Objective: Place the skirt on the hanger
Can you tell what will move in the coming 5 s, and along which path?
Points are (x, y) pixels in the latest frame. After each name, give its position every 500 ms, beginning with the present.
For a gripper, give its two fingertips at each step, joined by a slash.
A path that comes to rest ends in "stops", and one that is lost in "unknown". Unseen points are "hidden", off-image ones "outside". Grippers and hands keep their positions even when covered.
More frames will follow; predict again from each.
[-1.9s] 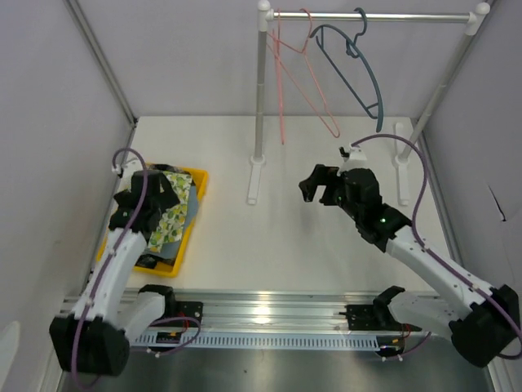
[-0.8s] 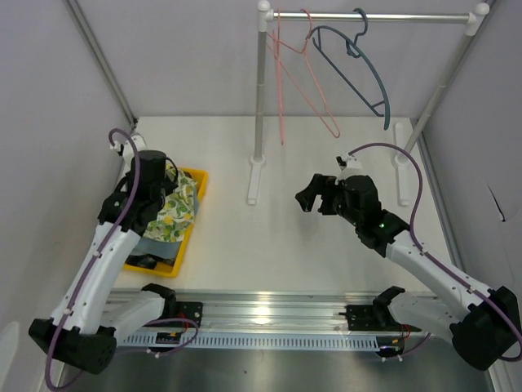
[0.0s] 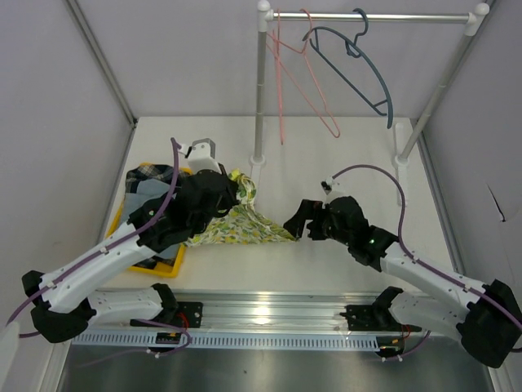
lemon-print skirt: (237, 220) (237, 225) (235, 230) (234, 230) (268, 202) (286, 163) (284, 206) (277, 218) stops
robot's left gripper: (235, 184)/(235, 184) (234, 191)/(234, 191) (229, 205)/(229, 205) (224, 207)/(224, 207) (236, 163)/(236, 163) (254, 151)/(254, 151) (240, 245)/(253, 243) (214, 213)/(234, 208) (244, 89)/(273, 83) (275, 86)/(293, 86) (281, 81)/(281, 81)
robot's right gripper: (285, 224)/(307, 224) (280, 239)/(300, 242) (275, 249)/(287, 252) (282, 245)/(282, 245) (331, 164)/(331, 164) (353, 148)/(353, 148) (339, 247)/(342, 249) (340, 233)/(350, 240) (345, 210)/(357, 217) (343, 203)/(355, 209) (343, 203)/(354, 209)

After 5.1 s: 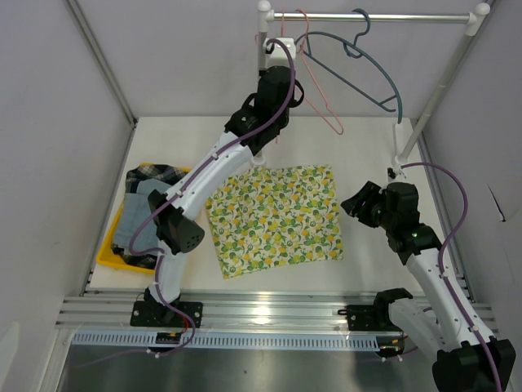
pink wire hanger: (275, 76) (260, 75) (263, 75) (272, 74) (269, 76) (276, 123) (288, 219) (293, 252) (290, 258) stops
pink wire hanger: (303, 73) (314, 70) (324, 70) (328, 75) (324, 76) (325, 78) (324, 78) (316, 76) (316, 74) (321, 74) (317, 71)
teal plastic hanger: (352, 69) (352, 69) (349, 67) (351, 69) (349, 71) (348, 72) (344, 71) (341, 70) stops
robot's left gripper: (280, 80)/(280, 80) (268, 66)/(268, 66) (264, 77)/(264, 77) (274, 81)/(274, 81) (265, 71)/(265, 71) (254, 123)/(254, 123) (271, 234)/(271, 234) (285, 256)/(285, 256) (285, 261)/(285, 261) (288, 265)/(288, 265) (288, 265)/(288, 265)
robot's right gripper: (343, 203)/(354, 209) (341, 201)/(354, 206) (342, 166)/(356, 169) (341, 166)/(357, 168) (343, 167)/(359, 168) (346, 182)/(362, 185) (324, 211)/(339, 210) (329, 237)/(340, 239) (330, 249)/(342, 252) (330, 253)/(342, 256) (330, 254)/(344, 257)

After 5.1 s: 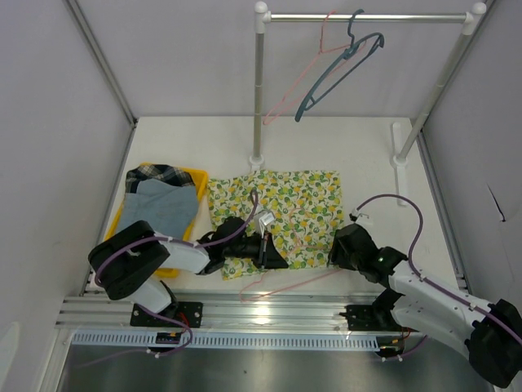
lemon-print skirt: (277, 221) (277, 221) (282, 215) (284, 215) (286, 214) stops
pink wire hanger: (291, 262) (291, 259) (299, 242) (297, 237) (297, 235) (295, 237) (295, 237) (295, 237) (295, 236) (294, 233) (292, 227)
pink wire hanger: (316, 70) (317, 74) (319, 75) (323, 77) (320, 76) (321, 78) (323, 78) stops
robot's left gripper: (288, 265)/(288, 265) (286, 263)/(286, 263) (291, 245)/(291, 245) (292, 245)/(292, 245) (281, 241)/(281, 241) (280, 244)/(280, 244) (282, 244)/(282, 244) (282, 244)/(282, 244) (282, 244)/(282, 244) (281, 241)/(281, 241) (275, 236)/(275, 236)
robot's right gripper: (330, 255)/(344, 258) (332, 256)/(337, 257) (346, 221)/(346, 221) (342, 222)/(342, 222) (353, 215)/(354, 215) (356, 209)/(362, 213) (322, 238)/(338, 243) (322, 242)/(336, 246) (326, 228)/(326, 228) (331, 222)/(331, 222) (338, 223)/(338, 223)

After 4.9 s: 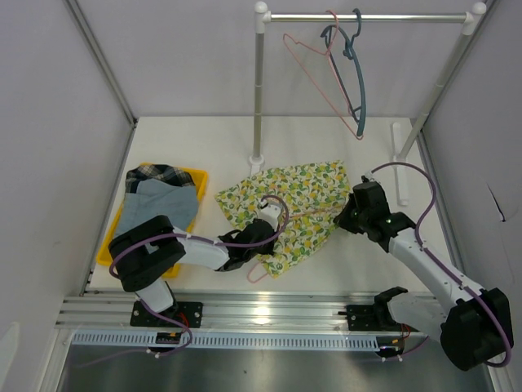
lemon-print skirt: (288, 211) (290, 216) (291, 217) (292, 217) (291, 213) (294, 212) (295, 212) (295, 209) (294, 203) (286, 202) (277, 167)
pink wire hanger: (292, 228) (290, 219) (290, 211) (291, 205) (292, 201) (294, 200) (294, 199) (294, 196) (294, 186) (290, 175) (276, 118)
robot's left gripper: (276, 237)/(276, 237) (270, 228)/(270, 228) (267, 220)/(267, 220) (279, 213)/(279, 213) (282, 205)/(282, 205) (284, 207)/(284, 207) (285, 207)/(285, 207) (284, 203)/(284, 203) (285, 193)/(285, 193) (282, 178)/(282, 178) (270, 124)/(270, 124)
robot's right gripper: (337, 220)/(337, 220) (343, 239)/(343, 239) (344, 243)/(345, 244) (340, 247)/(343, 248) (338, 239)/(355, 247) (357, 218)/(371, 228) (373, 224)/(375, 225) (381, 226)/(382, 227) (363, 211)/(373, 219) (349, 205)/(360, 213) (351, 184)/(362, 191)

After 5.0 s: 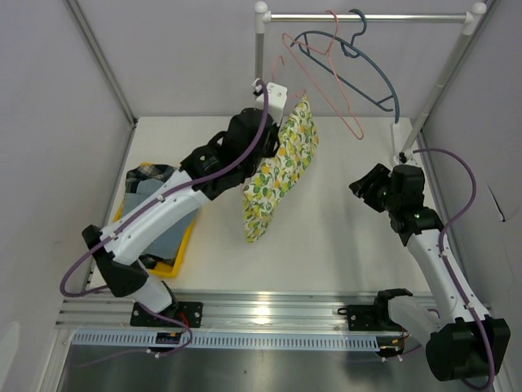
lemon-print skirt: (277, 167) (281, 149) (273, 124) (266, 109) (270, 114) (274, 116) stops
pink wire hanger: (276, 119) (282, 94) (273, 75) (265, 69) (271, 75) (276, 77) stops
robot's left gripper: (268, 129)/(268, 129) (277, 96)/(277, 96) (265, 77)/(265, 77) (258, 64)/(258, 64) (267, 73)/(267, 73) (264, 83)/(274, 87) (231, 86)/(255, 94) (161, 173)/(185, 164) (158, 215)/(181, 199) (169, 214)/(169, 214) (158, 186)/(158, 186)
robot's right gripper: (351, 185)/(362, 193) (350, 179)/(361, 186) (349, 179)/(360, 186) (348, 178)/(359, 185) (348, 178)/(359, 185) (347, 180)/(358, 187) (346, 184)/(357, 191) (342, 191)/(354, 197) (335, 199)/(347, 205) (332, 201)/(343, 206) (330, 200)/(341, 204)

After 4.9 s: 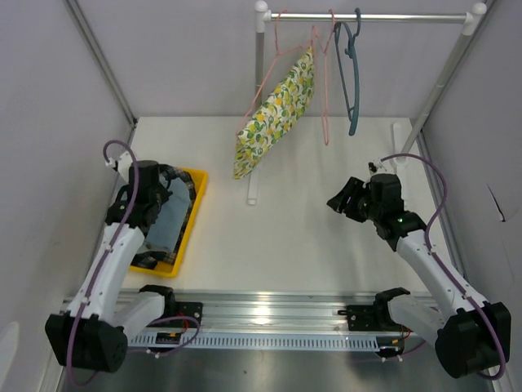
blue denim skirt: (157, 214) (186, 207) (248, 241) (255, 248) (253, 247) (256, 249) (269, 252) (273, 255) (276, 251) (293, 204) (316, 176)
robot's left gripper: (159, 192)/(159, 192) (199, 194)/(199, 194) (274, 244)/(274, 244) (259, 230)/(280, 234) (210, 236)/(232, 230) (215, 233)/(236, 226) (233, 230)/(252, 226) (247, 227)/(265, 223) (257, 222)/(258, 222) (261, 161)/(263, 160) (269, 141)/(271, 140)
robot's right gripper: (329, 202)/(341, 207) (334, 194)/(346, 199) (337, 197)/(350, 202) (324, 214)/(338, 218) (276, 204)/(293, 203) (284, 217)/(285, 217) (304, 230)/(305, 230) (310, 241)/(310, 241) (318, 236)/(318, 236) (347, 162)/(348, 162) (363, 143)/(363, 143)

